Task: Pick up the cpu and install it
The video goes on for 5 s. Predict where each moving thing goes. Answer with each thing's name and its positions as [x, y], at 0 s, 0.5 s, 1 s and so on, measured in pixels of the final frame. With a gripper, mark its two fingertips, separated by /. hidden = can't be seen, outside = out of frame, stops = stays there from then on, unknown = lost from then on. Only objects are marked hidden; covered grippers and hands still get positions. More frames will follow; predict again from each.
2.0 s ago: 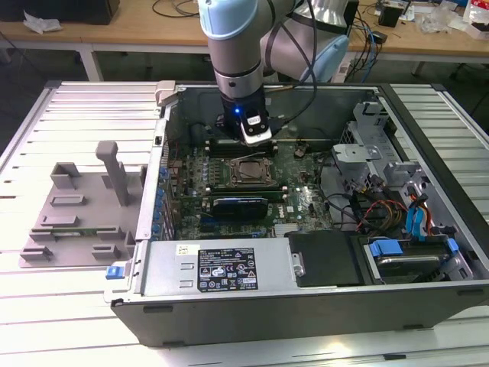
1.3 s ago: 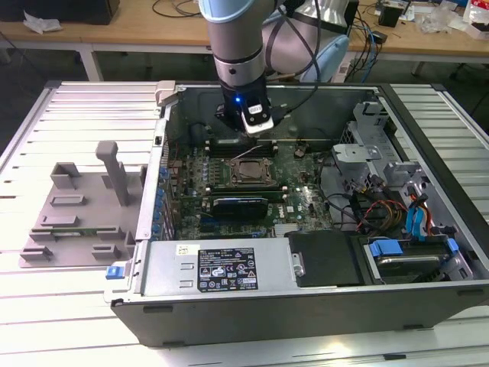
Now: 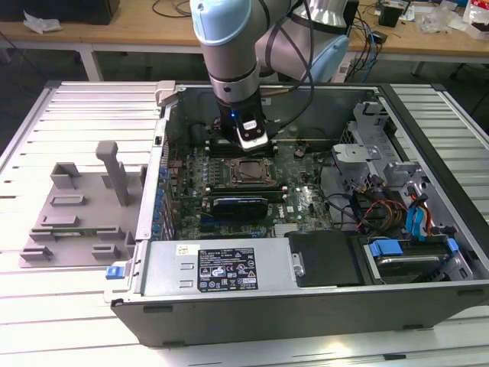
gripper: [251, 154]/[250, 154] [251, 155]/[251, 155] [252, 156]/[252, 156] [253, 158]/[252, 158] [255, 158]/[254, 158] [258, 158]/[258, 158] [258, 158]/[258, 157] [258, 157]/[258, 157] [259, 154]/[259, 154] [260, 159]/[260, 159] [256, 161]/[256, 161]

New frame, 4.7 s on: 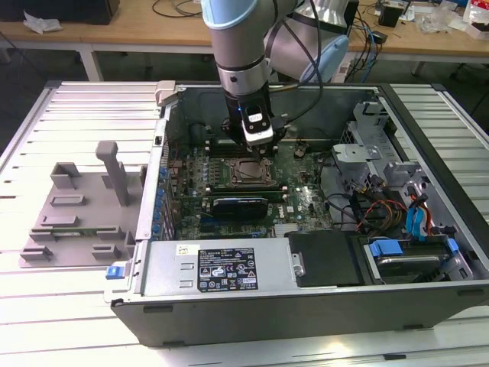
gripper: [260, 160]/[259, 160] [255, 163]/[254, 163] [254, 164]/[254, 164] [252, 164]/[252, 164] [247, 165]/[247, 165] [250, 165]/[249, 165] [249, 167]/[249, 167] [250, 163]/[250, 163] [251, 162]/[250, 162] [251, 167]/[251, 167] [255, 169]/[254, 169]

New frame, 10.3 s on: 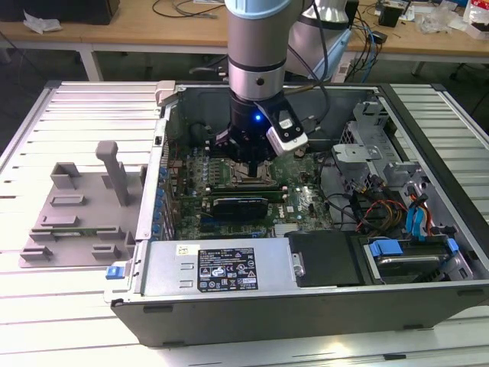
gripper: [254, 175]/[253, 175] [253, 176]/[253, 176] [252, 177]/[251, 177] [249, 179]/[248, 179] [244, 182]/[244, 182] [241, 184]/[240, 184] [241, 184]/[240, 184] stops

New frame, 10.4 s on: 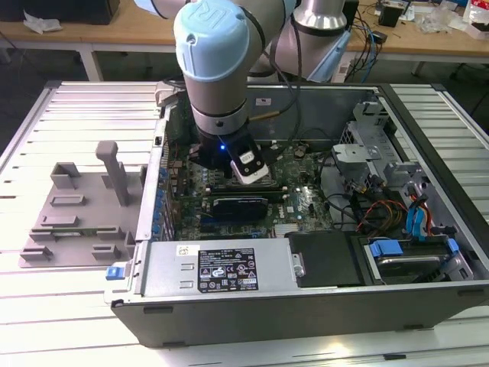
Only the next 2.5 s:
gripper: [230, 177]/[230, 177] [237, 173]/[237, 173] [251, 172]/[251, 172] [253, 166]/[253, 166] stops

